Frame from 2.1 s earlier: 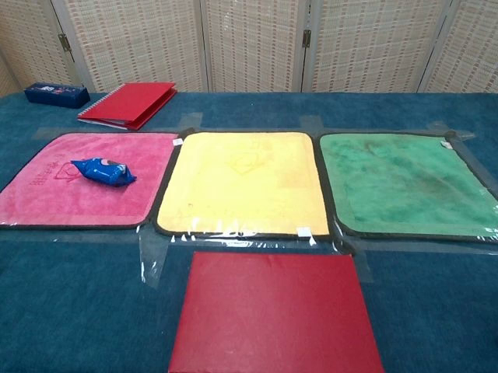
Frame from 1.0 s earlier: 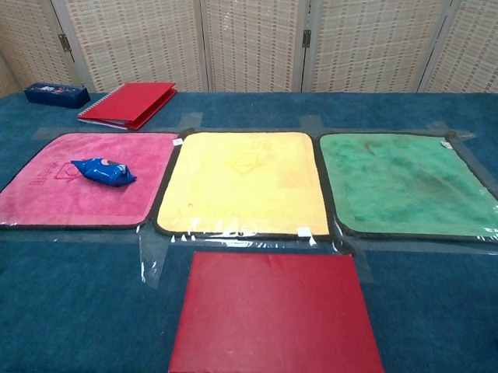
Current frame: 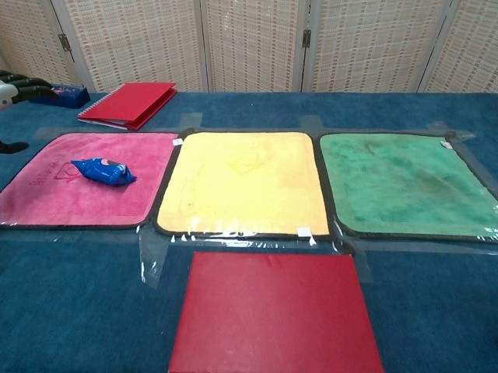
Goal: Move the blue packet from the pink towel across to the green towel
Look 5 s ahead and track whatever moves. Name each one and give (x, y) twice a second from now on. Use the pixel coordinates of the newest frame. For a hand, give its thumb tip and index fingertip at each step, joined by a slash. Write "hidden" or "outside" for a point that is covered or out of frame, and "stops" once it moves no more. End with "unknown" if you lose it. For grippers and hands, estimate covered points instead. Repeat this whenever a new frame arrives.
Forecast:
blue snack packet: (105, 172) (105, 172) (112, 171) (145, 174) (186, 176) (193, 173) (193, 173) (198, 173) (214, 177) (212, 176) (219, 178)
left robot hand: (27, 145)/(57, 96) (45, 155)/(77, 109) (73, 162)/(107, 117) (124, 160)/(165, 113) (168, 151)/(212, 99) (164, 151)/(208, 100) (163, 167)/(207, 121) (185, 174)/(227, 130) (215, 171)/(260, 123) (208, 157)/(251, 105) (201, 173)/(245, 126)

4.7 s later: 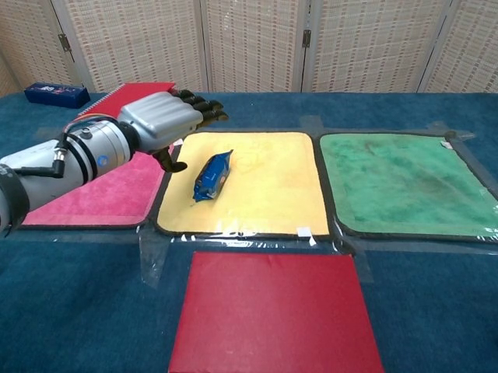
blue snack packet: (212, 176) (224, 178) (233, 179) (236, 177) (236, 177) (236, 177) (236, 177) (236, 177) (236, 177) (238, 177) (262, 175)
left robot hand: (186, 166)/(228, 117) (210, 178)/(256, 131) (232, 174)/(277, 122) (192, 137)/(226, 75) (72, 101)/(96, 34) (0, 95)/(18, 23) outside outside outside outside outside
right robot hand: outside outside outside outside outside (489, 155)/(404, 80) (365, 159)/(300, 121) (272, 162)/(226, 151) (241, 167)/(210, 167) (239, 174)/(214, 178) (262, 171)/(251, 179)

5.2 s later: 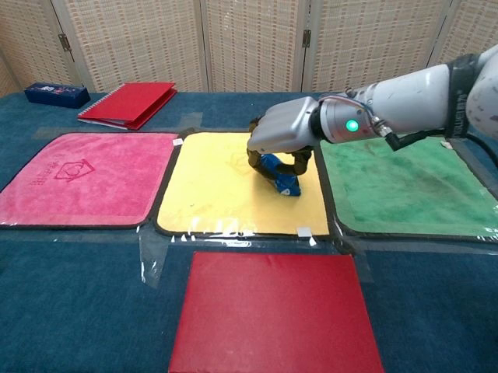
blue snack packet: (278, 174) (299, 176) (303, 176) (316, 176) (350, 179) (366, 177) (368, 176) (379, 176) (389, 175) (393, 175) (396, 174)
right robot hand: (277, 168)/(274, 178) (312, 143)/(313, 154) (295, 161)/(298, 173) (309, 174)/(312, 184) (358, 169)/(359, 179) (369, 157)/(346, 164) (364, 169)/(340, 175) (376, 175)/(367, 184) outside outside outside

